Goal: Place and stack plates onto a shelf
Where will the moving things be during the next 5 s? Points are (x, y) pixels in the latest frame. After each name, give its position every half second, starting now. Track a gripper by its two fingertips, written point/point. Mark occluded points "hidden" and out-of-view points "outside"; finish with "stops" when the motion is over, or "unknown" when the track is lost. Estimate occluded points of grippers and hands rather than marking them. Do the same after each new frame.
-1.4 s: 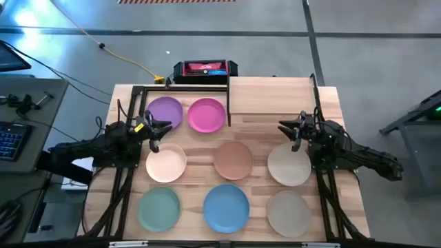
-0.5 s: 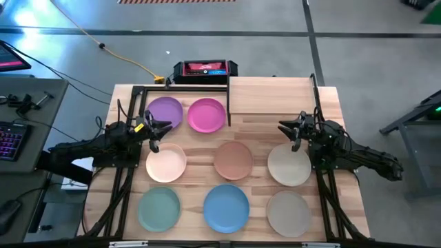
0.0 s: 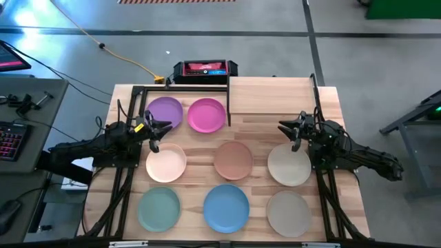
robot's left gripper: (172, 124)/(173, 127) (172, 124)/(173, 127) (172, 124)/(173, 127) (172, 123)/(172, 126) (167, 118)/(167, 121) (153, 109)/(152, 112) (143, 97)/(142, 100) (149, 89)/(150, 93) (150, 94)/(151, 97) (154, 101)/(155, 104) (157, 108)/(157, 112)
robot's right gripper: (277, 127)/(278, 123) (277, 127)/(278, 123) (277, 127)/(278, 123) (277, 127)/(278, 123) (278, 126)/(278, 123) (278, 126)/(278, 124) (293, 115)/(291, 112) (295, 112)/(295, 109) (290, 125)/(292, 124) (276, 155)/(279, 154) (272, 170)/(276, 168)

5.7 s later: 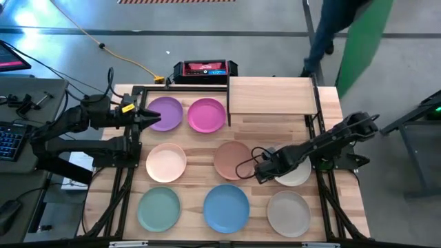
white plate: (289, 165) (290, 165) (290, 165) (290, 164) (285, 164) (281, 161) (275, 144) (270, 115) (274, 89) (286, 93) (295, 95)
robot's right gripper: (269, 174)/(273, 172) (269, 174)/(273, 172) (269, 174)/(273, 172) (272, 174)/(272, 174) (270, 172)/(270, 172) (268, 168)/(268, 168) (264, 156)/(264, 156) (257, 123)/(257, 123) (266, 102)/(266, 102) (277, 108)/(277, 108) (278, 108)/(278, 108)

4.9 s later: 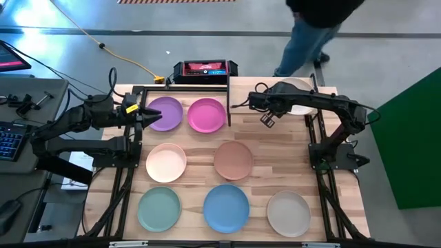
robot's left gripper: (162, 113)/(163, 116) (165, 113)/(166, 116) (165, 113)/(166, 116) (165, 113)/(166, 116) (165, 113)/(166, 116) (165, 113)/(166, 116) (165, 116)/(166, 119) (183, 118)/(184, 122) (197, 119)/(197, 123) (203, 115)/(203, 119) (203, 127)/(203, 131)
robot's right gripper: (280, 109)/(280, 109) (278, 105)/(278, 105) (279, 106)/(279, 106) (283, 106)/(283, 106) (281, 107)/(283, 105) (280, 106)/(282, 104) (269, 109)/(272, 106) (260, 122)/(262, 119) (260, 129)/(262, 126) stops

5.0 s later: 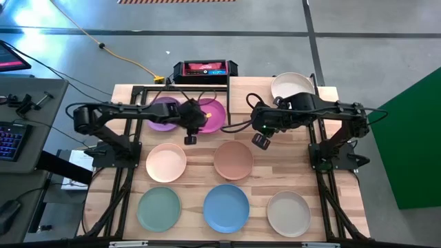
magenta plate: (206, 115) (206, 115) (206, 115) (205, 113) (203, 111) (198, 105) (204, 120) (213, 125) (221, 130) (224, 133) (224, 134)
robot's left gripper: (203, 127)/(203, 131) (202, 132)/(201, 135) (200, 130)/(200, 133) (199, 131)/(199, 131) (200, 128)/(200, 128) (196, 125)/(196, 125) (194, 139)/(194, 139) (197, 142)/(197, 142) (207, 144)/(207, 144) stops
robot's right gripper: (260, 127)/(261, 123) (260, 127)/(261, 123) (260, 127)/(261, 123) (260, 127)/(261, 123) (259, 127)/(262, 124) (259, 125)/(262, 121) (249, 115)/(254, 112) (238, 104)/(243, 102) (239, 110)/(245, 108) (242, 121)/(247, 118) (243, 123)/(244, 122)

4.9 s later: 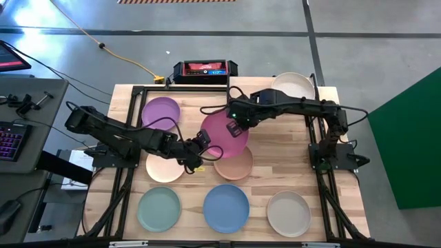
magenta plate: (224, 134) (224, 134) (225, 134) (236, 116) (247, 97) (257, 82) (267, 76) (274, 73) (280, 77) (287, 83) (292, 86)
robot's left gripper: (207, 146)/(207, 146) (208, 146)/(207, 147) (208, 146)/(207, 148) (207, 137)/(205, 142) (201, 131)/(200, 137) (198, 121)/(197, 127) (196, 114)/(196, 120) stops
robot's right gripper: (242, 123)/(245, 121) (244, 123)/(244, 123) (244, 123)/(244, 123) (249, 120)/(249, 120) (261, 98)/(261, 98) (280, 73)/(280, 73) (289, 67)/(289, 67) (296, 68)/(296, 68) (298, 77)/(298, 77) (308, 89)/(308, 89) (314, 95)/(314, 95)

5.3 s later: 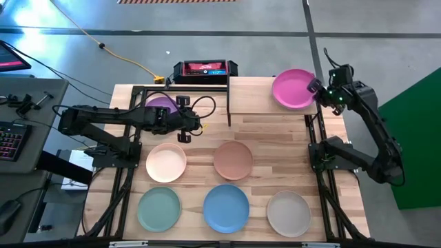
robot's left gripper: (196, 112)/(196, 118) (196, 112)/(196, 118) (196, 112)/(196, 118) (196, 112)/(196, 118) (196, 112)/(196, 118) (196, 112)/(196, 118) (191, 110)/(191, 116) (180, 114)/(182, 119) (173, 121)/(176, 124) (171, 122)/(174, 126) (172, 125)/(175, 128)
robot's right gripper: (313, 97)/(313, 97) (311, 96)/(311, 96) (313, 97)/(313, 97) (313, 97)/(313, 97) (312, 96)/(314, 98) (313, 97)/(315, 99) (311, 93)/(313, 95) (304, 90)/(306, 91) stops

